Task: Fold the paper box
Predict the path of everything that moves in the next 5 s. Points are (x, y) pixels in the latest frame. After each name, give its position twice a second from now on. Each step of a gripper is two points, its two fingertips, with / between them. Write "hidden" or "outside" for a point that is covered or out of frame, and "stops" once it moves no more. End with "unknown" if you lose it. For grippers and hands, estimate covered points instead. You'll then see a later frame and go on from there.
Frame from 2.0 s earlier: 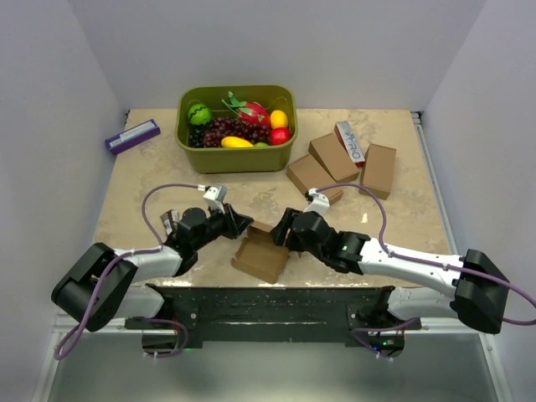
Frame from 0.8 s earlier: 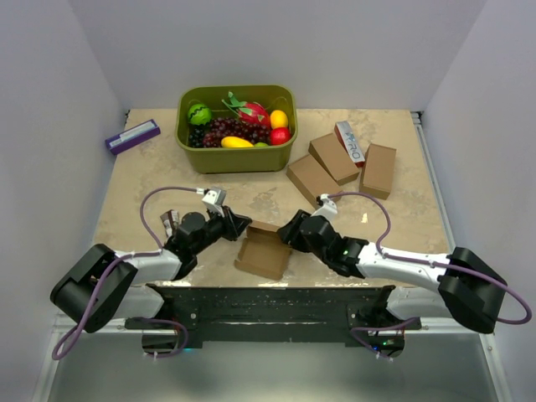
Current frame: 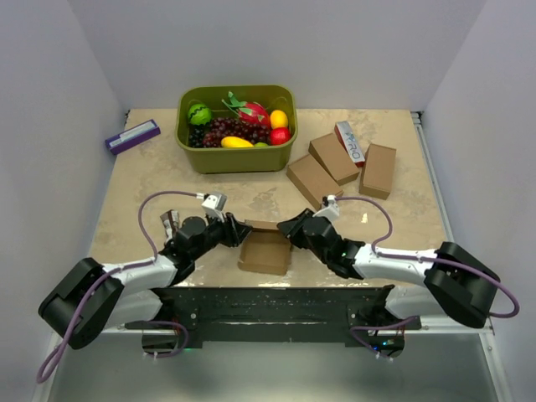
unfolded brown cardboard box: (265, 247) (262, 242) (266, 243) (266, 243) (266, 242) (266, 242) (263, 240) (263, 235) stops
robot's left gripper: (243, 223)/(251, 226) (231, 216)/(248, 219) (232, 212)/(248, 214) (233, 213)/(249, 216) (232, 215)/(248, 218) (237, 219)/(250, 225) (240, 248)/(251, 252) (240, 240)/(250, 243) (241, 238)/(251, 241) (241, 240)/(252, 243) (236, 243)/(249, 246)
robot's right gripper: (279, 225)/(282, 227) (276, 219)/(278, 221) (276, 218)/(290, 224) (285, 229)/(299, 232) (301, 224)/(312, 225) (284, 249)/(288, 248) (285, 247)/(287, 247) stops

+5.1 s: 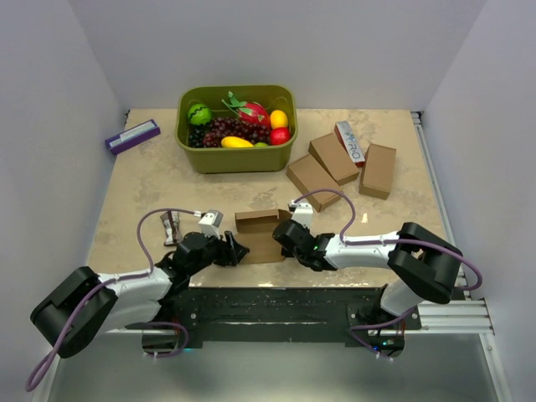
unfolded brown cardboard box: (260, 235) (261, 236) (260, 235) (260, 235) (260, 226) (260, 224) (260, 227) (258, 237) stops
robot's left gripper: (234, 246)/(248, 248) (235, 244)/(249, 247) (235, 243)/(248, 247) (235, 243)/(249, 247) (238, 242)/(252, 247) (262, 240)/(277, 249) (274, 247)/(284, 255) (279, 250)/(288, 259) (274, 253)/(284, 261) (274, 254)/(283, 262) (272, 257)/(280, 264)
robot's right gripper: (285, 243)/(285, 243) (285, 245)/(291, 245) (293, 230)/(314, 228) (286, 227)/(301, 222) (289, 219)/(291, 219) (289, 219)/(290, 219) (287, 218)/(287, 218) (277, 227)/(280, 226) (277, 220)/(300, 216) (294, 222)/(311, 219) (282, 223)/(295, 217)

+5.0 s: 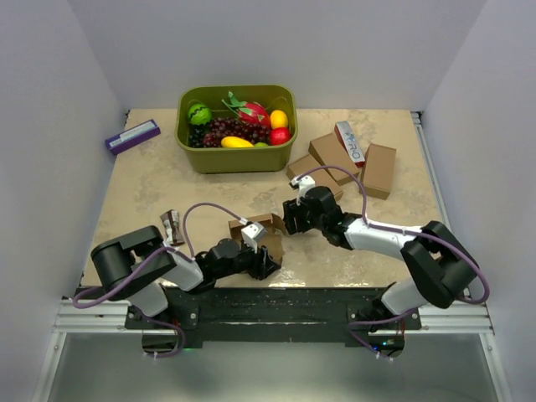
robot's left gripper: (273, 257)/(281, 264) (273, 258)/(280, 265) (272, 261)/(277, 267) (267, 244)/(280, 259) (222, 220)/(246, 225) (214, 237)/(234, 235) (217, 229)/(234, 227) (220, 230)/(230, 229) (224, 229)/(232, 228) stops
robot's right gripper: (282, 223)/(296, 216) (271, 233)/(282, 224) (267, 231)/(279, 221) (270, 226)/(283, 217) (271, 224)/(286, 214) (273, 224)/(286, 215) (273, 228)/(282, 222) (272, 229)/(279, 225) (270, 232)/(274, 229) (261, 229)/(263, 227) (261, 227)/(262, 226)

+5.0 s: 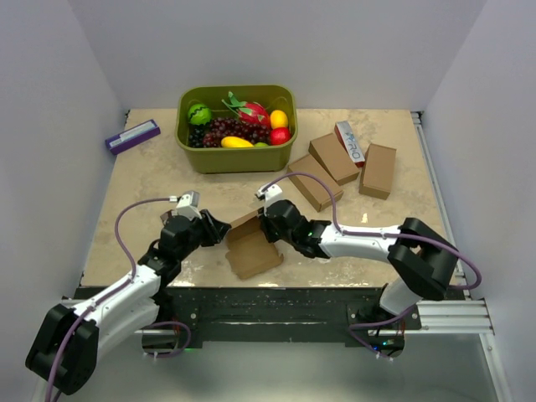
unfolded brown cardboard box: (252, 245) (253, 243) (257, 241) (261, 239) stops
robot's right gripper: (261, 227)/(263, 226) (265, 224)/(266, 223) (269, 223)/(270, 222) (263, 234)/(265, 232) (283, 208)/(300, 202) (277, 215)/(292, 207) (275, 204)/(288, 200) (270, 216)/(281, 212) (282, 217)/(297, 212) (278, 222)/(289, 215) (271, 220)/(280, 212)

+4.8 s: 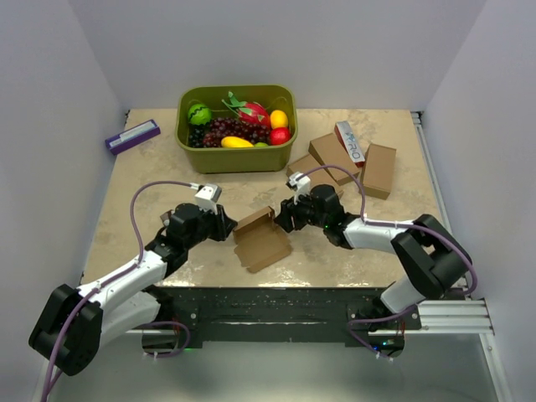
unfolded brown cardboard box: (260, 239) (262, 235) (264, 231) (265, 229) (265, 229) (270, 220) (269, 222) (267, 225) (266, 224) stops
robot's left gripper: (232, 221)/(236, 222) (233, 221)/(236, 223) (231, 221)/(238, 223) (223, 215)/(241, 220) (222, 223)/(240, 228) (222, 223)/(241, 228) (225, 217)/(245, 222) (232, 212)/(249, 212) (236, 211)/(248, 210) stops
robot's right gripper: (274, 220)/(284, 212) (266, 218)/(275, 210) (261, 211)/(270, 202) (274, 211)/(290, 203) (285, 220)/(295, 217) (293, 220)/(293, 219) (284, 237)/(301, 235) (297, 206)/(312, 204) (285, 210)/(300, 203) (278, 207)/(289, 200) (275, 202)/(284, 197)

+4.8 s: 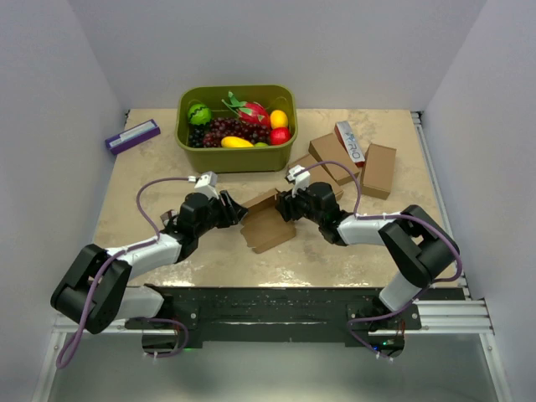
robot's left gripper: (236, 210)/(246, 209) (236, 209)/(246, 208) (235, 205)/(245, 204) (234, 202)/(246, 201) (236, 201)/(250, 201) (241, 198)/(253, 198) (243, 201)/(253, 201) (247, 201)/(254, 202) stops
robot's right gripper: (276, 206)/(286, 198) (271, 199)/(280, 196) (286, 201)/(286, 201) (276, 225)/(294, 231) (287, 223)/(308, 225) (291, 222)/(306, 219) (286, 220)/(299, 215) (280, 214)/(292, 208) (280, 211)/(291, 205) (282, 208)/(303, 206) (286, 207)/(301, 212)

